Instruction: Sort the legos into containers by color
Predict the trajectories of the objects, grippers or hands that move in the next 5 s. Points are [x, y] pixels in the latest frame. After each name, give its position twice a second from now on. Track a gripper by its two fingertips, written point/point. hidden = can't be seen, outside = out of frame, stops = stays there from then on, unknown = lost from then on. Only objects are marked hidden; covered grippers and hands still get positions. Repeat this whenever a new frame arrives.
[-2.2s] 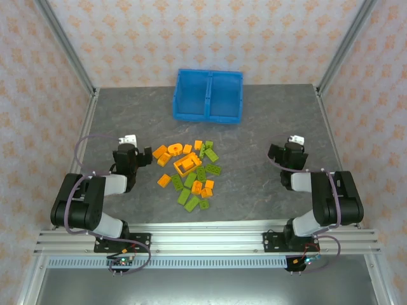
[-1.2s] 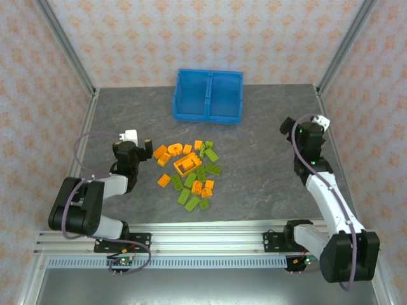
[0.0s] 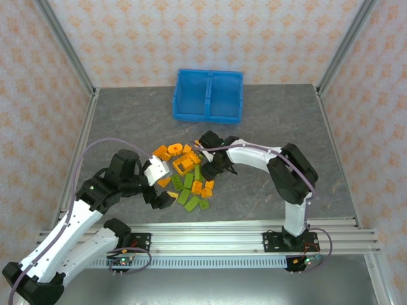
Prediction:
green rectangular brick: hidden [212, 155] [212, 155] [212, 155] [212, 155] [212, 155] [212, 156] hidden hidden [225, 110] [229, 110]
robot's left gripper: [167, 173]/[177, 194] [168, 173]/[178, 196] [164, 165]/[177, 187] [157, 160]/[173, 180] [160, 161]/[175, 182] [165, 164]/[178, 187] [167, 165]/[178, 188] [158, 159]/[175, 178] [147, 154]/[169, 167] [148, 154]/[169, 168] [151, 155]/[171, 171]
robot's right gripper: [209, 175]/[222, 165] [217, 169]/[222, 165] [226, 98]/[232, 99] [217, 103]/[227, 104] [223, 114]/[234, 114] [207, 159]/[220, 152] [211, 157]/[216, 154] [216, 123]/[222, 121] [222, 96]/[227, 96] [220, 96]/[229, 97] [213, 127]/[224, 129]

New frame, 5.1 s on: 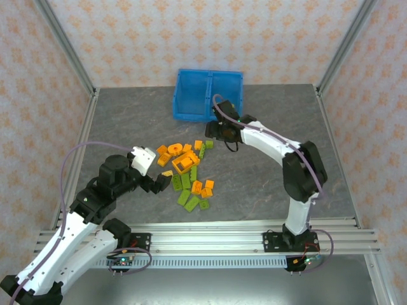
small green square brick: [209, 145] hidden hidden hidden hidden [228, 104] stops
robot's left gripper: [151, 155]/[171, 171] [151, 155]/[171, 171] [151, 155]/[171, 171] [160, 161]/[175, 182] [155, 159]/[173, 178] [153, 157]/[171, 177] [153, 158]/[171, 176] [158, 160]/[174, 180] [158, 160]/[174, 181] [162, 163]/[176, 186] [153, 159]/[170, 179]
robot's right gripper: [210, 132]/[222, 134] [203, 139]/[215, 142] [209, 142]/[215, 144] [215, 126]/[221, 127] [220, 92]/[225, 94] [220, 89]/[231, 91] [211, 129]/[223, 131] [202, 154]/[216, 155] [207, 155]/[214, 155] [213, 116]/[219, 117] [220, 87]/[226, 88]

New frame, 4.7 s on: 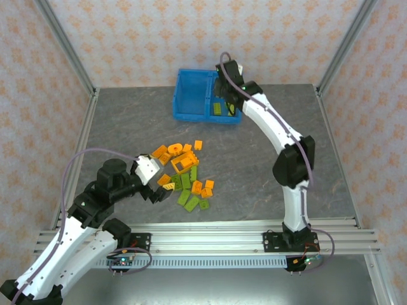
small orange square brick: [198, 145] [198, 145] [198, 145] [198, 145] [198, 145] [198, 145] hidden hidden hidden [195, 110] [195, 110]
robot's left gripper: [159, 161]/[174, 183] [153, 159]/[170, 179] [150, 158]/[170, 174] [178, 140]/[195, 143] [196, 137]/[209, 138] [195, 145]/[205, 147] [198, 143]/[204, 144] [184, 81]/[191, 80] [186, 100]/[197, 99] [167, 105]/[180, 103] [153, 150]/[167, 149]
robot's right gripper: [219, 88]/[225, 89] [218, 91]/[226, 92] [222, 86]/[236, 88] [234, 156]/[252, 158] [242, 162]/[262, 168] [239, 156]/[260, 163] [251, 158]/[271, 167] [251, 158]/[272, 167] [248, 154]/[269, 164] [244, 152]/[266, 161] [237, 150]/[260, 157]

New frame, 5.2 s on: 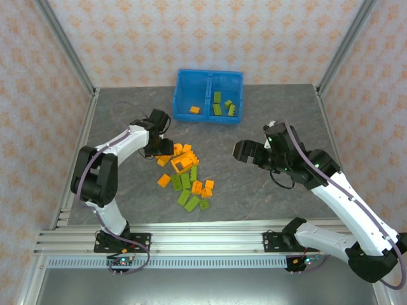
orange rectangular brick: [160, 151] [159, 150] [160, 149] [160, 148] hidden hidden hidden [182, 108] stops
robot's left gripper: [155, 154]/[169, 153] [152, 150]/[167, 149] [153, 147]/[169, 146] [155, 149]/[167, 148] [176, 104]/[189, 102] [186, 97]/[198, 96] [181, 86]/[198, 84] [167, 131]/[184, 132] [175, 147]/[190, 148] [179, 148]/[187, 149] [181, 91]/[190, 92]
robot's right gripper: [237, 150]/[260, 157] [241, 149]/[264, 156] [242, 149]/[264, 156] [242, 149]/[264, 155] [240, 144]/[260, 150] [243, 145]/[263, 152] [243, 145]/[263, 152] [232, 146]/[252, 150] stops

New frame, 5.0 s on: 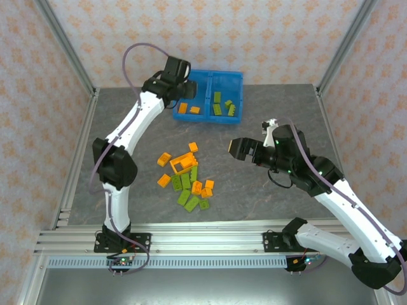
small orange square brick: [193, 147] [193, 147] [193, 147] [193, 147] [193, 147] [192, 146] [189, 140] hidden [197, 98] [199, 96] [202, 93]
robot's left gripper: [182, 89]/[191, 89] [186, 93]/[195, 93] [183, 88]/[198, 87] [179, 125]/[196, 124] [185, 146]/[200, 143] [187, 148]/[196, 147] [186, 127]/[193, 126] [183, 87]/[189, 87] [185, 90]/[200, 87] [160, 106]/[178, 102] [148, 164]/[165, 164]

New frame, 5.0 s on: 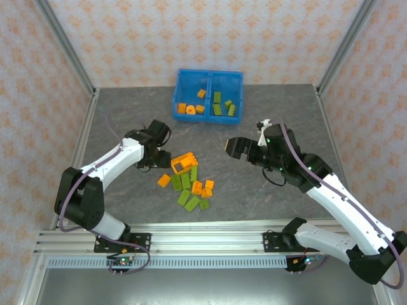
orange sloped brick: hidden hidden hidden [166, 148] [177, 129] [188, 111] [197, 97] stops
robot's left gripper: [148, 164]/[165, 164] [152, 163]/[169, 163] [158, 161]/[166, 160] [165, 138]/[171, 137] [185, 89]/[191, 89] [189, 88]/[198, 86] [187, 91]/[198, 91] [148, 159]/[161, 161] [153, 180]/[168, 182] [161, 182]/[171, 183] [172, 155]/[179, 155]

